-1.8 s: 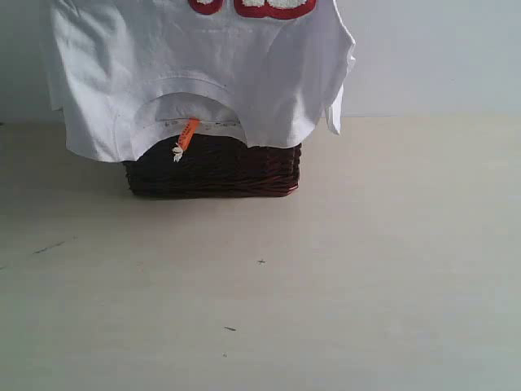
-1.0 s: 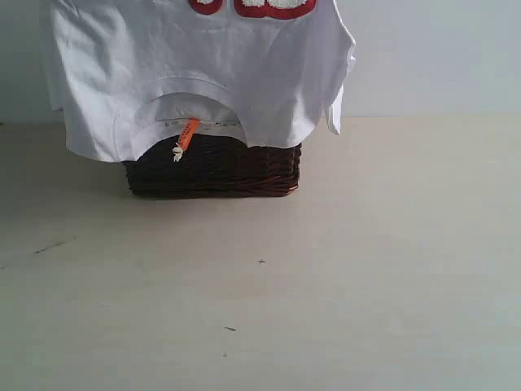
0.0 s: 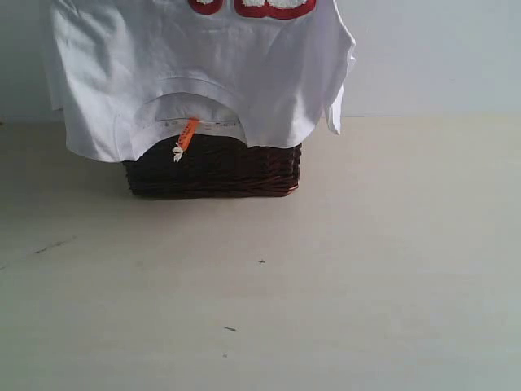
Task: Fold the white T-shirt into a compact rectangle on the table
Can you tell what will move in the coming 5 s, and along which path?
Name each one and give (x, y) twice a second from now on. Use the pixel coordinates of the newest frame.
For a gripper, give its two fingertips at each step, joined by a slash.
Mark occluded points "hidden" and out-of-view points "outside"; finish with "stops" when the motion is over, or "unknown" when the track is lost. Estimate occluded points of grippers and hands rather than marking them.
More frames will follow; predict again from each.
robot's left gripper: outside outside (46, 154)/(57, 164) (101, 183)/(113, 237) (121, 144)/(136, 193) (121, 114)/(138, 159) (120, 146)/(136, 189) (112, 128)/(120, 143) (118, 106)/(118, 107) (100, 123)/(111, 174) (73, 124)/(84, 175)
robot's right gripper: outside outside outside (506, 71)/(506, 71) stops

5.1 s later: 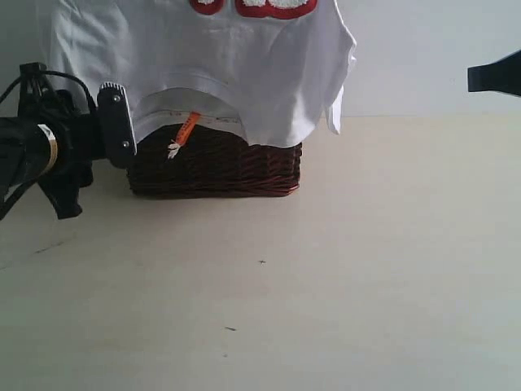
robot's left gripper: (72, 113)/(84, 162) (58, 107)/(71, 152) (80, 113)/(81, 114) (100, 13)/(100, 14) (108, 7)/(108, 8) (123, 38)/(123, 39) (126, 40)/(126, 40) (106, 32)/(107, 33) (209, 42)/(231, 102) (324, 92)/(350, 167) (325, 55)/(363, 98)
robot's right gripper: (504, 74)/(505, 73) (504, 74)/(505, 73) (504, 74)/(505, 73) (390, 115)/(426, 103) (337, 68)/(377, 58) (315, 29)/(355, 17) (321, 67)/(338, 63) outside outside outside outside

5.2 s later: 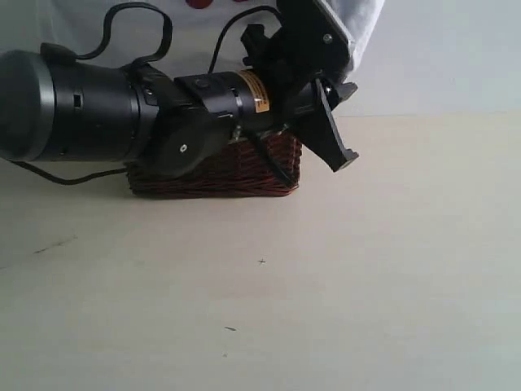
white T-shirt: (200, 55) (179, 49) (105, 40) (55, 41) (45, 49) (55, 48) (26, 69) hidden (54, 61) (80, 163) (134, 154)
dark wicker basket: (199, 94) (199, 94) (196, 96) (193, 99) (195, 104) (196, 102) (198, 95) stops
robot's left gripper: (341, 76)/(350, 87) outside outside outside outside outside outside outside outside outside outside
robot's right gripper: outside outside outside outside outside (264, 80)/(264, 80) (268, 81)/(269, 81) (269, 87)/(269, 87) (265, 77)/(266, 77) outside outside

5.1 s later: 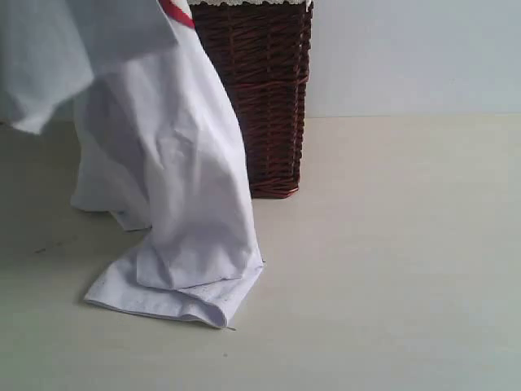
white T-shirt: (147, 147) (141, 150) (135, 154) (134, 155) (147, 152) (188, 137) (228, 122) (219, 136) (211, 121) (199, 120) (225, 248)
robot's right gripper: outside outside (175, 194)/(203, 156) (149, 180)/(190, 148) (196, 147)/(197, 146) outside outside outside outside outside (351, 221)/(351, 219)

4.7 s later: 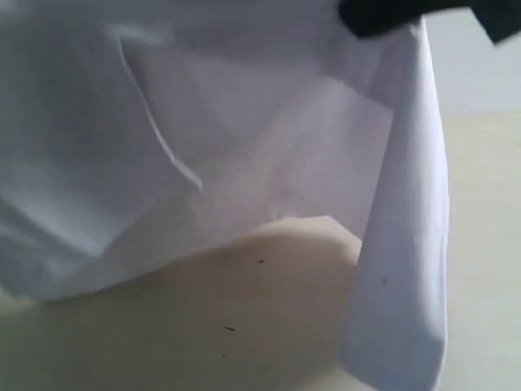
white T-shirt: (208, 147) (236, 316) (248, 322) (251, 322) (251, 322) (251, 324) (251, 320) (252, 315) (246, 317) (232, 324) (224, 328)
robot's left gripper: outside outside outside outside outside outside (137, 358)/(135, 374) (105, 318)/(104, 333) (106, 299)/(106, 313) (78, 262)/(83, 321) (72, 369)/outside
robot's right gripper: (346, 31)/(346, 30) (329, 239)/(329, 237) (303, 216)/(312, 199) (307, 203)/(317, 184) (308, 201)/(317, 182) (308, 202)/(317, 183) (317, 220)/(329, 192) (276, 309)/(284, 272) (242, 316)/(247, 301) (246, 356)/(251, 341) (236, 299)/(241, 284)

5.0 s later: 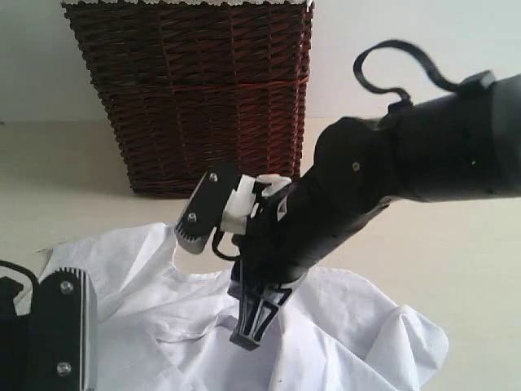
white T-shirt: (224, 328) (224, 328) (225, 327) (225, 327) (225, 327) (224, 326) (167, 285) (167, 289) (172, 272) (177, 255) (152, 166)
robot's left gripper: (72, 369)/outside (115, 364)/outside (105, 302)/(111, 369) (89, 275)/(99, 339) (92, 321)/(97, 362) (71, 280)/(72, 283) outside outside outside outside outside
robot's right gripper: (236, 299)/(241, 284) (236, 242)/(245, 224) (239, 247)/(247, 229) (239, 247)/(248, 229) (239, 248)/(248, 230) (247, 233)/(263, 206) (229, 274)/(251, 227) (218, 286)/(247, 228) (232, 321)/(263, 265) (272, 302)/(274, 297) (268, 33)/(272, 27)

